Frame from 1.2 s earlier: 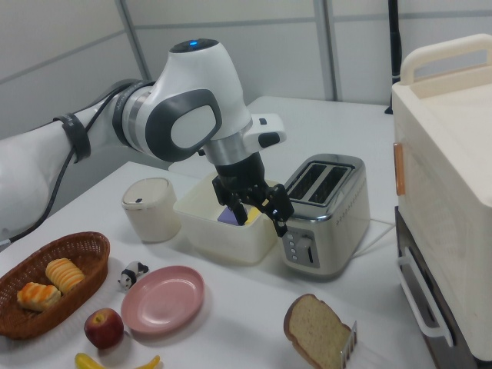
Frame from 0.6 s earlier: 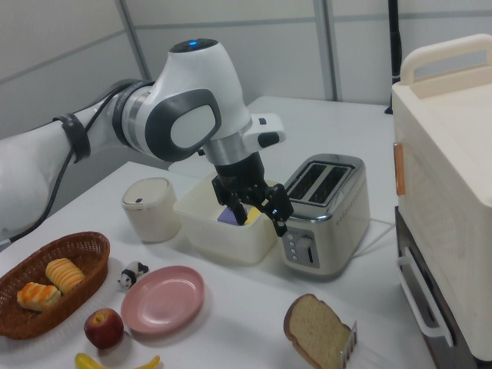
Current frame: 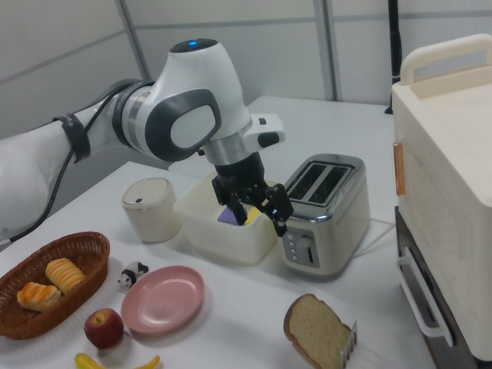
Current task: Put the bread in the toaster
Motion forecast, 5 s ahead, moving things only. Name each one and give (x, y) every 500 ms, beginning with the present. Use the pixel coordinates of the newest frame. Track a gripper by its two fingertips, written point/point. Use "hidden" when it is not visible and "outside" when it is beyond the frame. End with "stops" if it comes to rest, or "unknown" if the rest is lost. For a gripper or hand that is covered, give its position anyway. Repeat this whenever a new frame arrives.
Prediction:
slice of bread: (318, 333) (318, 333) (318, 333) (318, 333) (318, 332) (321, 330) (325, 315) (318, 271) (316, 214) (316, 154) (311, 166)
gripper: (282, 233)/(246, 222) (289, 234)/(253, 226) (297, 247)/(261, 240) (310, 289)/(274, 283) (310, 309)/(291, 307) (303, 304)/(300, 304) (316, 290)/(313, 290) (303, 253)/(300, 253) (300, 199)/(297, 198) (299, 145)/(296, 144) (287, 138)/(285, 137)

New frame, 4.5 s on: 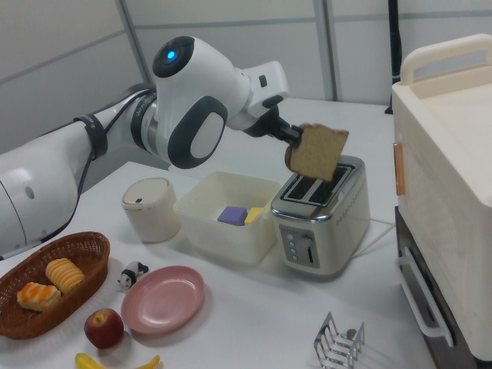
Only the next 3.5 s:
slice of bread: (316, 152) (311, 166) (307, 178) (308, 179) (328, 186) stops
gripper: (299, 144)/(296, 143) (288, 139)/(285, 138) (283, 175)/(281, 174) (286, 177)/(282, 176) (302, 180)/(282, 172) (304, 177)/(281, 168) (299, 210)/(266, 198) (282, 230)/(247, 218)

